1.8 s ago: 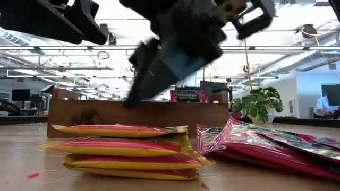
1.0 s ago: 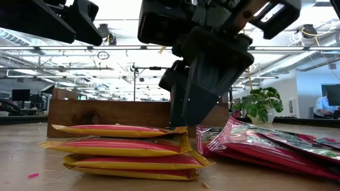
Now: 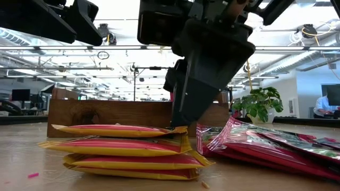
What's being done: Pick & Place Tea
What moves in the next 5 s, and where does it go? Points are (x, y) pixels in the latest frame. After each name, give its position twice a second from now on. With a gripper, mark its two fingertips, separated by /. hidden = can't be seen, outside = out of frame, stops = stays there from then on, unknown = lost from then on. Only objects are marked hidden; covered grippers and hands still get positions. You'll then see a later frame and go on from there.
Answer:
yellow mango tea bag: (121, 131) (122, 128) (120, 128) (124, 126) (125, 132) (125, 132) (127, 132) (130, 129) (150, 131) (153, 134) (155, 136)
yellow mango tea bag: (116, 146) (118, 144) (118, 145) (121, 141) (122, 147) (122, 147) (124, 147) (126, 144) (127, 150) stops
robot's left gripper: (102, 42)/(76, 40) (102, 42)/(76, 40) (102, 42)/(76, 40) (103, 42)/(78, 40) (103, 42)/(78, 40) (103, 42)/(77, 40) (103, 42)/(77, 40) (103, 42)/(77, 40) (103, 42)/(77, 40) (104, 41)/(78, 38) outside
robot's right gripper: (177, 119)/(170, 128) (174, 131)/(170, 136) (166, 126)/(163, 131) (170, 134)/(170, 134) (165, 85)/(164, 86) (171, 104)/(174, 118) (170, 133)/(172, 139) (173, 137)/(172, 138) (167, 109)/(167, 109) (165, 64)/(165, 64) (177, 50)/(177, 50)

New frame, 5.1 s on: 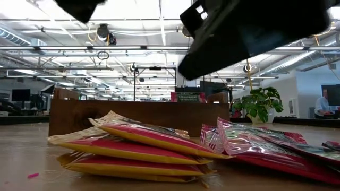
yellow mango tea bag: (155, 136) (155, 136) (159, 157) (143, 150) (138, 149) (134, 147) (126, 142) (122, 130) (114, 100) (123, 68) (138, 60)
yellow mango tea bag: (127, 148) (127, 148) (80, 147) (89, 146) (82, 145) (80, 145) (80, 147) (72, 148) (47, 148) (37, 149) (37, 149)
yellow mango tea bag: (133, 164) (133, 164) (80, 171) (81, 166) (74, 165) (69, 165) (61, 166) (55, 166) (39, 166) (33, 166) (33, 166)
yellow mango tea bag: (132, 174) (132, 174) (88, 184) (70, 181) (63, 180) (61, 179) (57, 176) (51, 176) (35, 177) (29, 177) (29, 177)
robot's left gripper: outside (115, 31)/outside (119, 70)/(101, 32) (109, 111)/(94, 86) (84, 142)/(75, 127) (89, 140)/(83, 122) (96, 157)/(90, 145) (101, 150)/(101, 149) (93, 94)/(93, 94) (114, 40)/(114, 40) (130, 47)/(130, 47)
robot's right gripper: (174, 62)/(174, 62) (159, 107)/(159, 107) (159, 154)/(159, 154) (146, 155)/(146, 155) (149, 161)/(149, 161) (138, 149)/(138, 149) (132, 143)/(132, 143) (132, 142)/(132, 142) (135, 56)/(134, 55) (151, 22)/(147, 37) (153, 20)/(147, 41)

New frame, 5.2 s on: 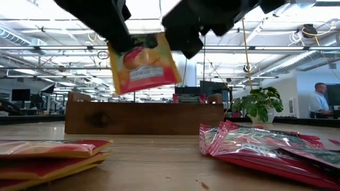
yellow mango tea bag: (143, 63) (147, 66) (143, 70) (140, 74) (145, 78) (150, 83) (152, 94) (152, 103) (153, 107) (154, 112) (154, 112)
wooden tea box: (144, 117) (144, 117) (144, 117) (144, 117) (144, 117) (145, 117) (148, 117) (152, 117) stops
robot's left gripper: (135, 52)/(134, 52) (139, 55)/(138, 55) (124, 45)/(115, 38) (78, 51)/(62, 46) (67, 42)/(46, 34) (70, 41)/(52, 33) (77, 40)/(60, 33) (81, 40)/(67, 34) (66, 37)/(46, 31) (14, 20)/outside (2, 14)/outside
robot's right gripper: (154, 30)/(149, 48) (151, 41)/(150, 41) (151, 44)/(151, 44) (143, 62)/(143, 62) (149, 69)/(149, 69) (158, 70)/(158, 70) (161, 88)/(161, 88) (159, 89)/(159, 90) (156, 47)/(158, 51) outside outside

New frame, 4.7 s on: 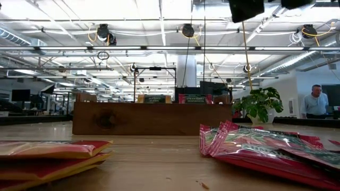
yellow mango tea bag: (37, 149) (37, 149) (37, 149) (37, 149) (37, 149) (37, 149) (37, 149) (37, 149) (43, 149) (50, 149) (54, 150)
yellow mango tea bag: (29, 177) (29, 177) (29, 177) (29, 177) (29, 177) (29, 177) (29, 177) (29, 177) (29, 178) (26, 180) (24, 182)
robot's right gripper: outside outside/(193, 6) (66, 21)/(71, 51) outside/(14, 55) outside outside outside outside outside outside outside

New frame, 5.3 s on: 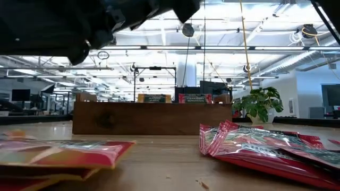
yellow mango tea bag: (154, 112) (154, 112) (154, 112) (154, 112) (154, 112) (154, 112) (154, 112) (156, 112) (161, 112) stops
beige vanilla tea bag: hidden (10, 54) (76, 15) (109, 34) (117, 70) (116, 82) (121, 82) (120, 85) (124, 93) (128, 98) (124, 96)
wooden tea box: (152, 117) (152, 117) (152, 117) (152, 117) (152, 117) (152, 117) (153, 117) (154, 117) (160, 116) (164, 116) (161, 116)
red strawberry tea bag: (195, 111) (195, 111) (195, 111) (195, 111) (195, 111) (195, 111) (195, 111) (197, 111) (201, 111) stops
robot's right gripper: outside (2, 67)/(2, 67) outside (134, 16)/(134, 16) (119, 68)/(119, 68) (130, 78)/(130, 78) (133, 80)/(133, 80) (130, 84)/(130, 84) (131, 93)/(131, 93) (142, 103)/(142, 103) (137, 99)/(137, 99)

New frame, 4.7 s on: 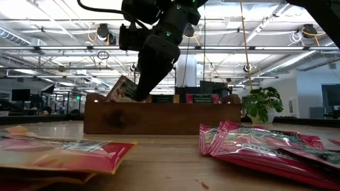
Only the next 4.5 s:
beige vanilla tea bag: (126, 98) (123, 94) (121, 71) (135, 53) (149, 36) (156, 29) (133, 61) (114, 62) (113, 60) (115, 59)
robot's left gripper: outside outside outside outside outside outside (107, 37)/(94, 24) (116, 58)/(110, 50) (119, 55)/(117, 52) (116, 47)/(116, 47)
robot's right gripper: (137, 100)/(137, 100) (132, 91)/(132, 91) (134, 67)/(134, 67) (135, 47)/(135, 47) (161, 27)/(161, 27) (169, 32)/(169, 32) (143, 70)/(143, 70) (125, 56)/(125, 56) (126, 57)/(126, 57) (125, 51)/(125, 52)

